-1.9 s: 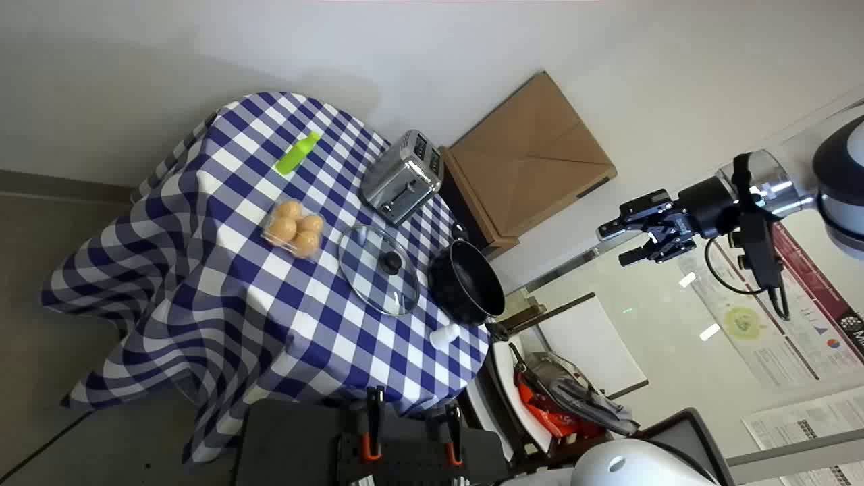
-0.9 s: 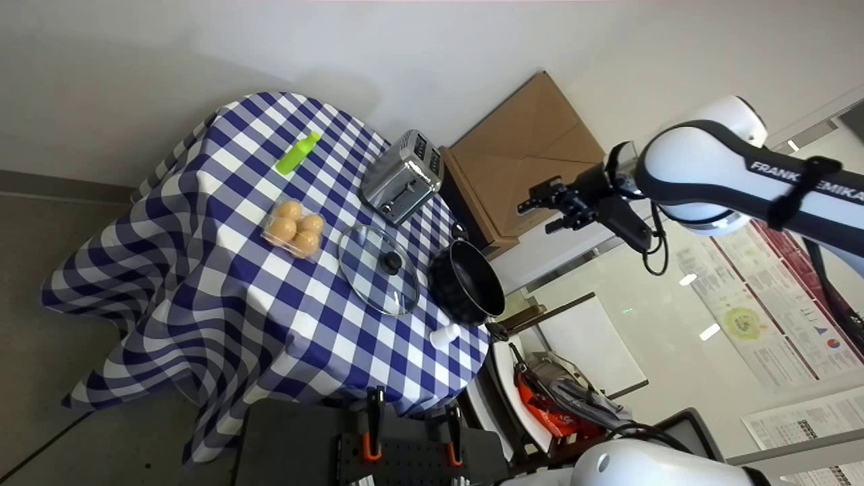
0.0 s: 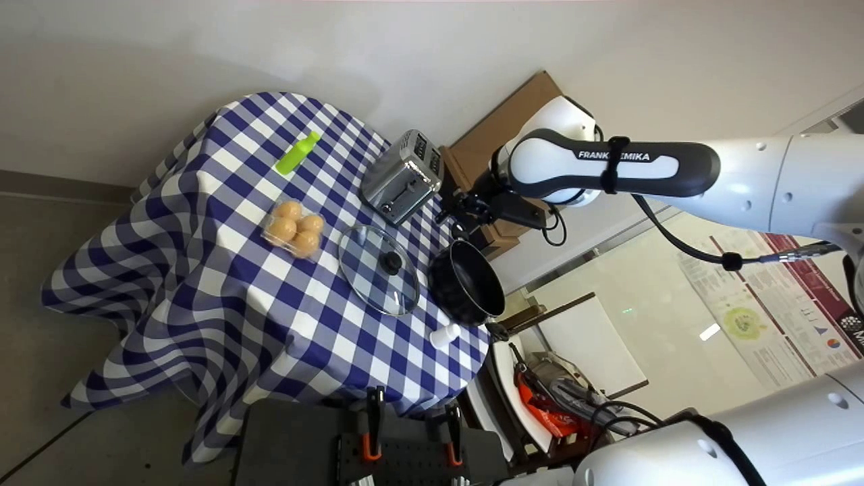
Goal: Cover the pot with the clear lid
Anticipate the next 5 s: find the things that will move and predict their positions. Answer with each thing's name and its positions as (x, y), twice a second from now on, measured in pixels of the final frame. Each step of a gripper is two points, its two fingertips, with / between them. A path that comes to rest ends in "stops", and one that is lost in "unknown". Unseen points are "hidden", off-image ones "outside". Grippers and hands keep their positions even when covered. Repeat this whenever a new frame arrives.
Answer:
clear glass lid with black knob: (378, 270) (378, 270) (378, 270) (378, 270) (379, 270) (380, 270) (381, 269) (400, 254) (428, 242) (472, 244) (517, 246)
gripper: (468, 230)/(439, 223) (442, 233)/(413, 230) (428, 238)/(399, 236) (419, 248)/(390, 247) (414, 257)/(385, 257) (404, 263)/(386, 264) (403, 262)/(388, 263) (422, 248)/(408, 248) (451, 235)/(437, 235) (495, 223)/(481, 220) (539, 245)/(526, 239)

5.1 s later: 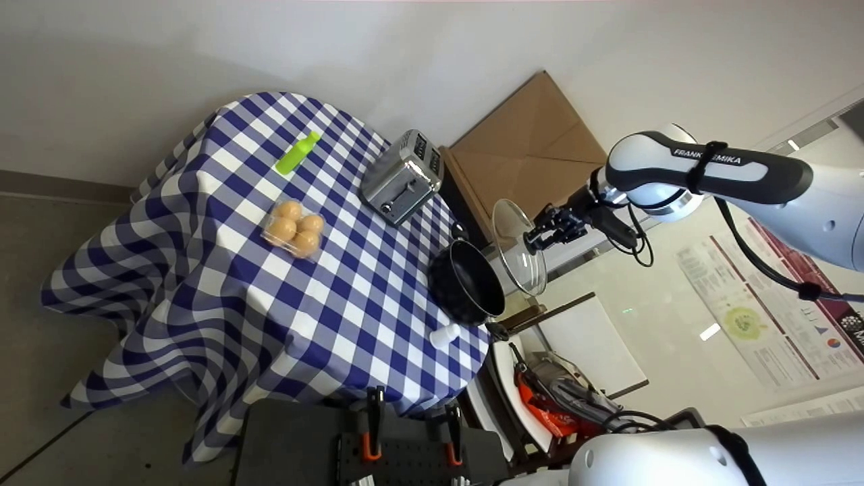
clear glass lid with black knob: (520, 247) (516, 249) (496, 249) (483, 265) (480, 273) stops
gripper: (542, 248)/(529, 241) (538, 248)/(526, 242) (516, 248)/(504, 242) (502, 263)/(490, 258) (498, 272)/(486, 266) (500, 275)/(487, 269) (502, 279)/(490, 272) (501, 270)/(489, 263) stops

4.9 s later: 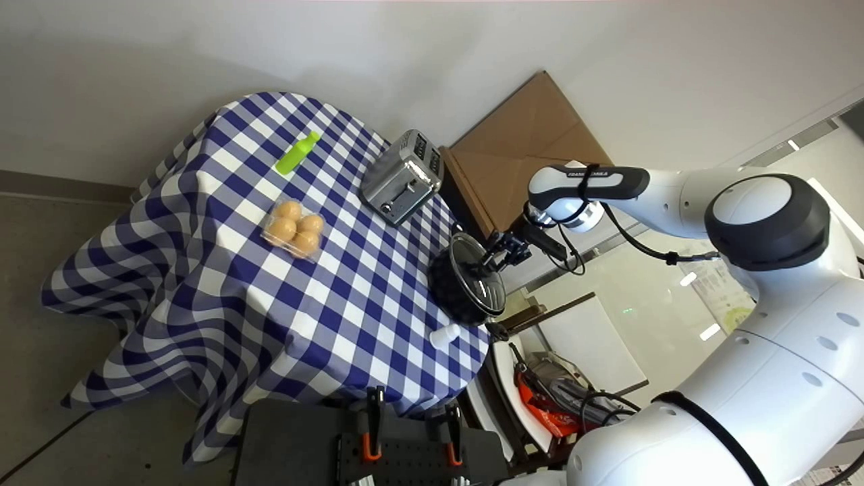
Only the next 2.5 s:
gripper: (496, 271)/(484, 265) (498, 276)/(486, 269) (499, 279)/(485, 271) (511, 273)/(488, 260) (527, 259)/(502, 241) (531, 252)/(503, 232)

